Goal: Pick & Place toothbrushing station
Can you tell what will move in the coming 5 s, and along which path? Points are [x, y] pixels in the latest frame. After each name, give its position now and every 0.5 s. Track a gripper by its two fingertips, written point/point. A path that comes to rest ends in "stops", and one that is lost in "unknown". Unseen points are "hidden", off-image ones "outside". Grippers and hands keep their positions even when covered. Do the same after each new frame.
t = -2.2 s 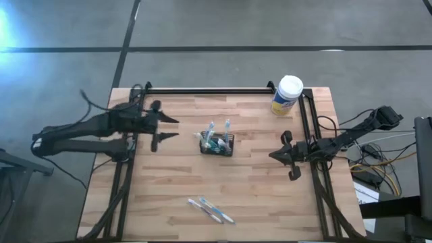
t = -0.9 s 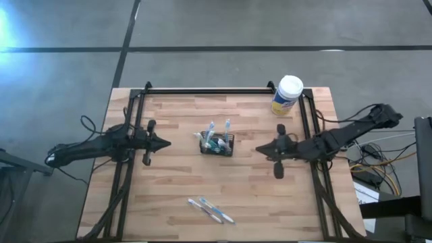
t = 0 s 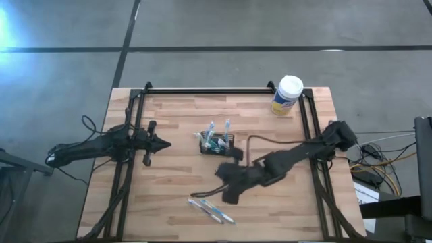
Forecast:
blue and white toothbrush: [217, 211] [217, 211] [217, 211] [217, 210] [224, 204] [224, 203] [225, 203] [224, 201] [223, 198] [222, 195] [237, 185]
robot's right gripper: [216, 173]/[216, 173] [206, 198]/[207, 193] [211, 207]/[214, 198] [213, 207]/[217, 199] [221, 197]/[225, 189] [219, 202]/[223, 194] [219, 203]/[226, 193] [223, 205]/[229, 195] [229, 197]/[230, 196] [214, 198]/[214, 198] [235, 178]/[235, 178]

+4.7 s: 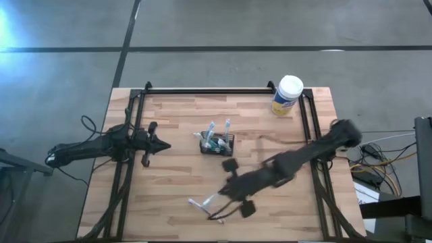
blue and white toothbrush: [221, 193] [250, 177] [279, 162] [284, 157] [280, 150] [268, 138] [249, 135] [231, 132] [227, 133] [225, 136] [223, 137]
robot's right gripper: [218, 195]/[218, 195] [253, 171]/[253, 171] [274, 160]/[274, 160] [279, 160]/[279, 159] [280, 148]/[280, 148] [261, 136]/[261, 136] [234, 131]/[234, 131] [231, 131]/[231, 131] [228, 130]/[228, 130] [226, 135]/[226, 135] [226, 137]/[227, 137]

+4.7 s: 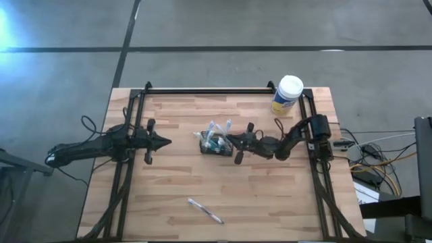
robot's right gripper: [226, 136]/[226, 136] [226, 139]/[227, 137] [227, 137]/[231, 130] [228, 135]/[232, 127] [220, 134]/[224, 125] [217, 131]/[221, 123] [217, 128]/[217, 128] [221, 126]/[221, 126] [228, 129]/[228, 129] [229, 131]/[229, 131] [230, 131]/[235, 125]

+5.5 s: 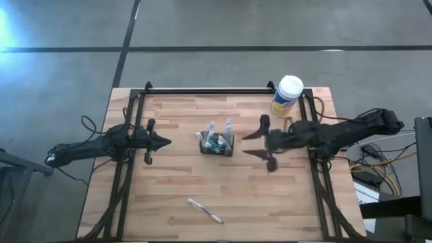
robot's right gripper: [242, 150]/[241, 139] [250, 148]/[249, 145] [270, 144]/[270, 144] [279, 142]/[279, 142] [277, 142]/[277, 142] [275, 148]/[275, 148] [274, 149]/[274, 149] [274, 148]/[274, 148] [276, 142]/[276, 141] [251, 142]/[251, 142] [221, 174]/[221, 174]

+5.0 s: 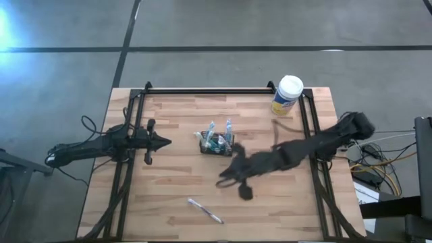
purple and white toothbrush: [206, 211] [206, 211] [206, 211] [206, 211] [207, 211] hidden hidden hidden [206, 199] [226, 173] [258, 153]
robot's right gripper: [221, 174]/[221, 174] [202, 202]/[202, 202] [202, 210]/[203, 207] [204, 213]/[207, 204] [206, 215]/[209, 206] [215, 209]/[218, 201] [218, 207]/[219, 202] [213, 206]/[213, 205] [208, 205]/[208, 204] [228, 172]/[228, 171] [258, 153]/[257, 152]

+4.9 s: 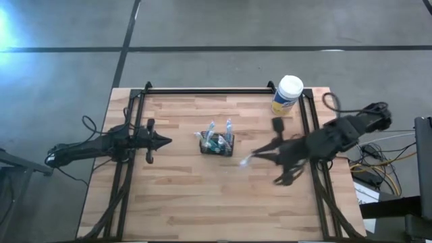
purple and white toothbrush: [252, 155] [281, 146] [293, 141] [292, 145] [289, 143] [285, 139] [281, 142] [281, 137] [264, 137] [241, 135] [217, 133]
robot's left gripper: [171, 141]/[171, 141] [171, 138]/[171, 139] [171, 136]/[171, 137] [171, 137]/[171, 137] [171, 137]/[171, 137] [171, 137]/[171, 137] [171, 137]/[171, 137] [169, 132]/[169, 133] [173, 128]/[173, 129] [185, 123]/[185, 127] [202, 116]/[202, 127]
robot's right gripper: [251, 157]/[251, 156] [274, 148]/[274, 147] [287, 143]/[287, 142] [290, 152]/[290, 151] [282, 145]/[282, 144] [281, 140]/[281, 139] [276, 145]/[276, 145] [278, 139]/[278, 138] [260, 139]/[260, 139] [229, 137]/[229, 136] [217, 134]/[217, 133]

